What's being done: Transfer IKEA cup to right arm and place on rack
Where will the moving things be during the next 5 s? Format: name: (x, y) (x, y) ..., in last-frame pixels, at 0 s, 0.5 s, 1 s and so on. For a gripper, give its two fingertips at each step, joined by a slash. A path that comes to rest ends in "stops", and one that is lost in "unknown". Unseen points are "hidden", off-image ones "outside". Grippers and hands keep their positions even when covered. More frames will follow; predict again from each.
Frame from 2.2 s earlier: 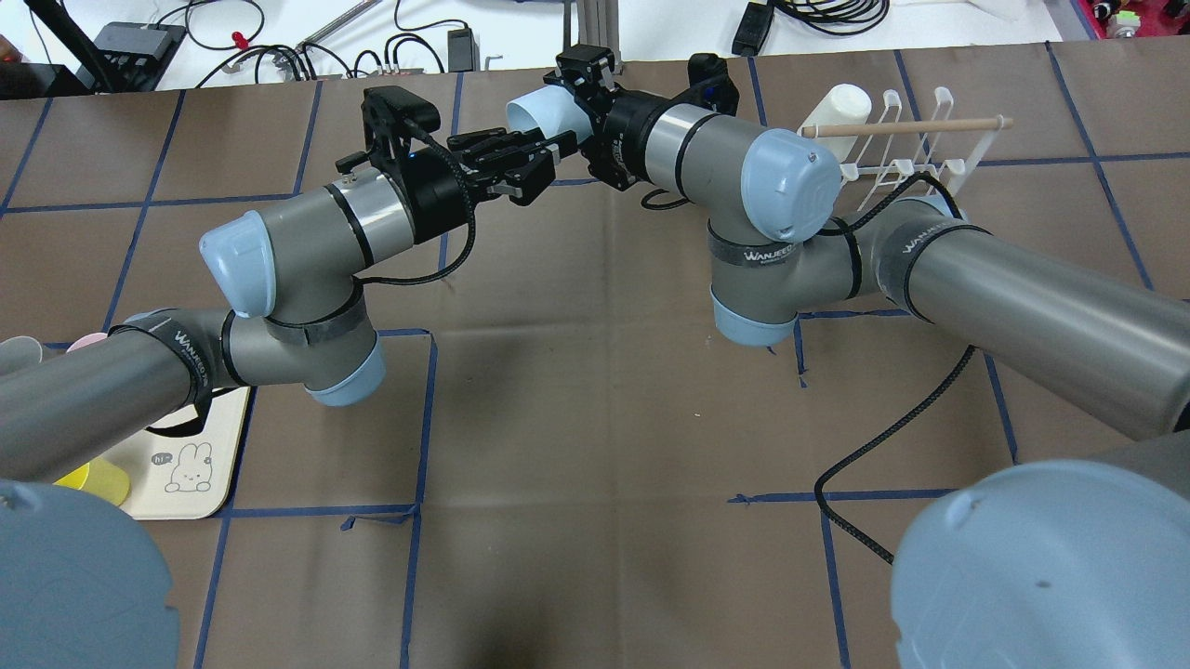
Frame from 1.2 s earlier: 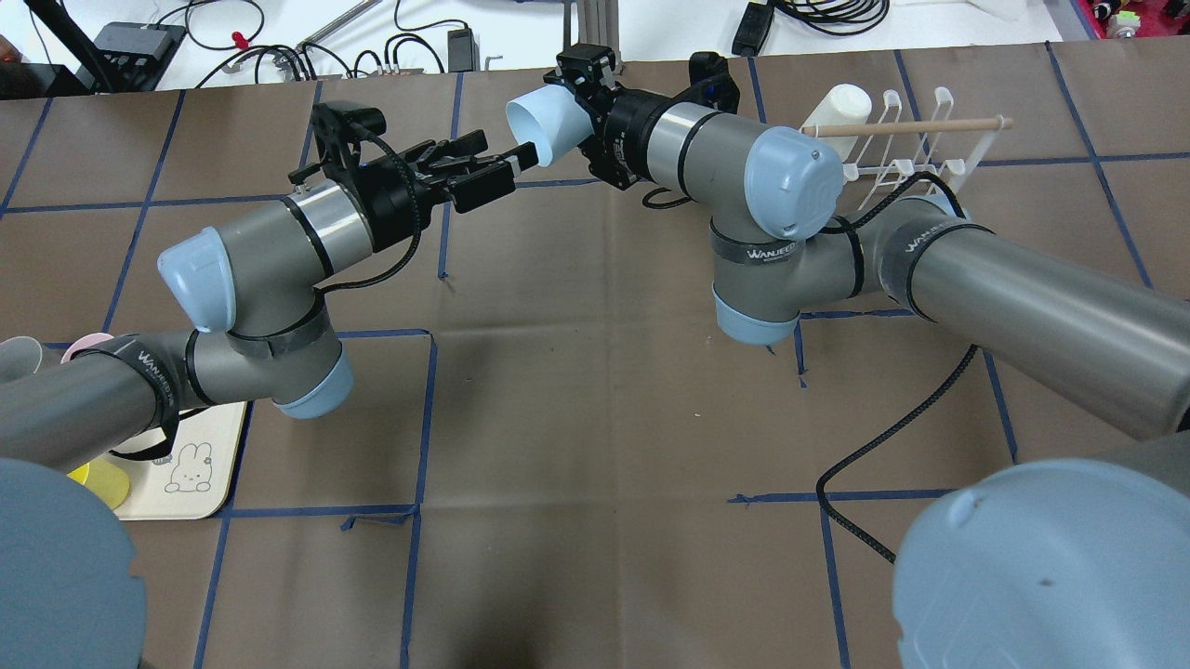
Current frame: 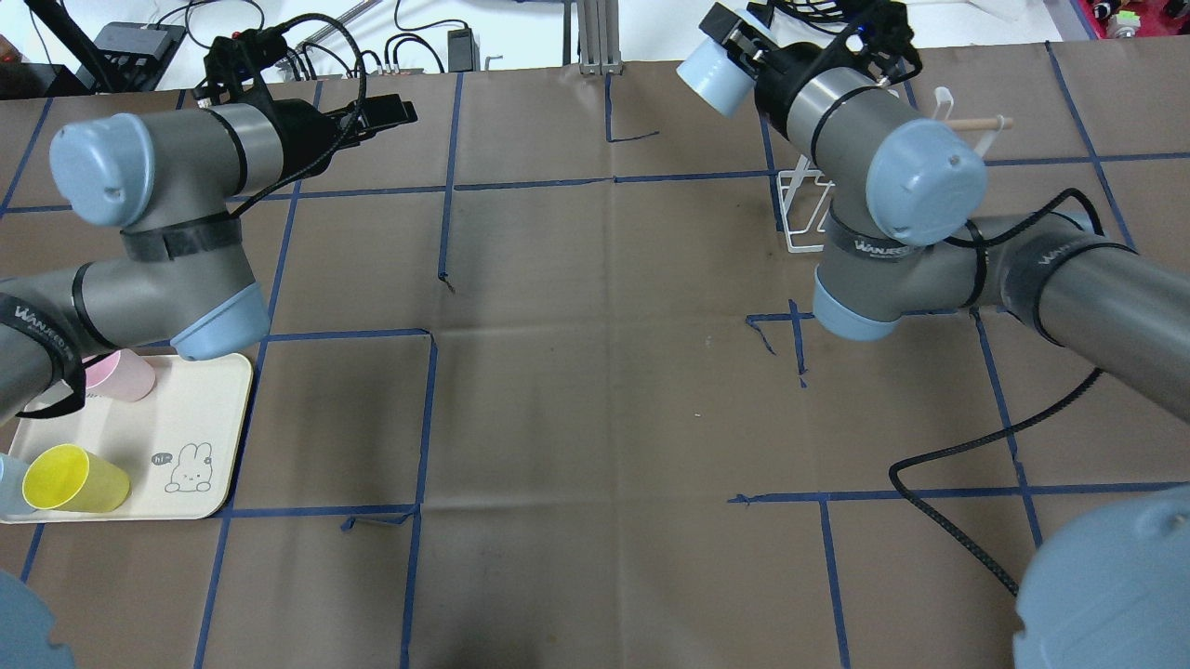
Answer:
light blue cup: (720, 71) (852, 48) (950, 47) (986, 42) (994, 39) (979, 48) (968, 58) (964, 64) (956, 74) (938, 101) (924, 121)
robot's left gripper: (360, 133)/(412, 110) (346, 134)/(415, 110) (300, 186)/(384, 164) (271, 211)/(361, 195) (259, 226)/(350, 219) (262, 221)/(353, 212) (263, 219)/(354, 209) stops
robot's right gripper: (705, 20)/(740, 53) outside/(883, 12) (930, 6)/(985, 10) (972, 3)/(1029, 1) (968, 5)/(1023, 0) (950, 15)/(1001, 10) (938, 29)/(988, 24) (934, 36)/(982, 32) (928, 47)/(976, 43) (926, 47)/(980, 43) (922, 46)/(990, 41)

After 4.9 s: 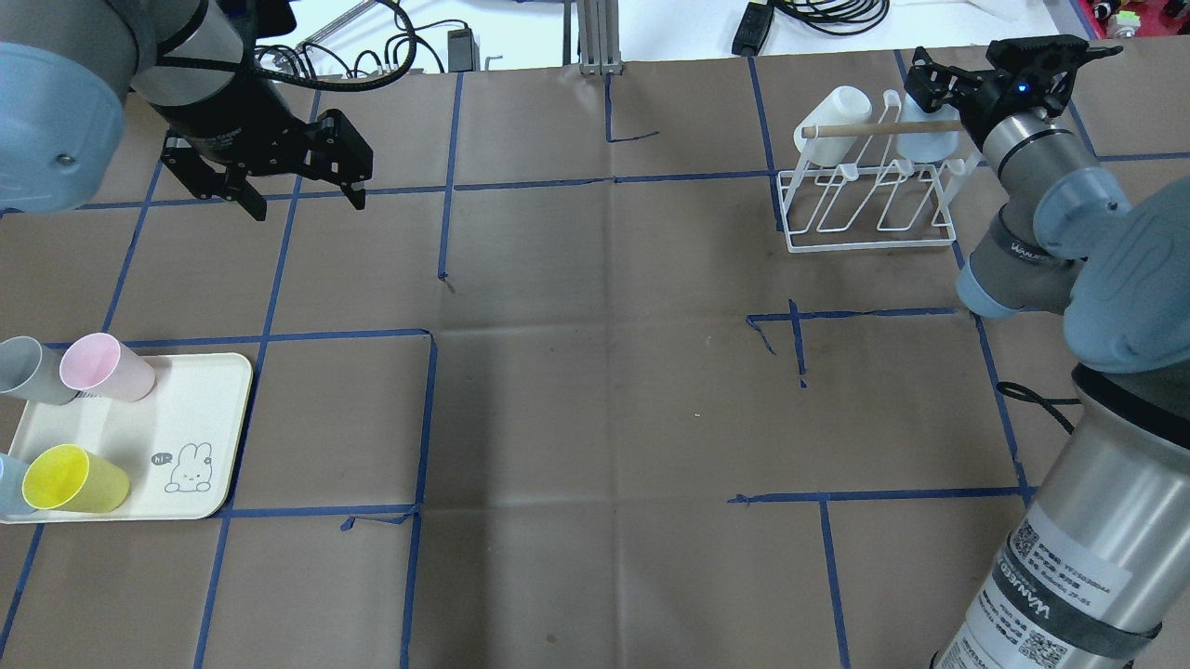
robot's right gripper: (921, 49)/(989, 43) (928, 22)/(1000, 17) outside outside (895, 38)/(973, 53) (908, 156)/(992, 175) (846, 238)/(935, 251) (802, 297)/(897, 299) (832, 304)/(933, 293) (830, 299)/(932, 288) (826, 272)/(928, 267)

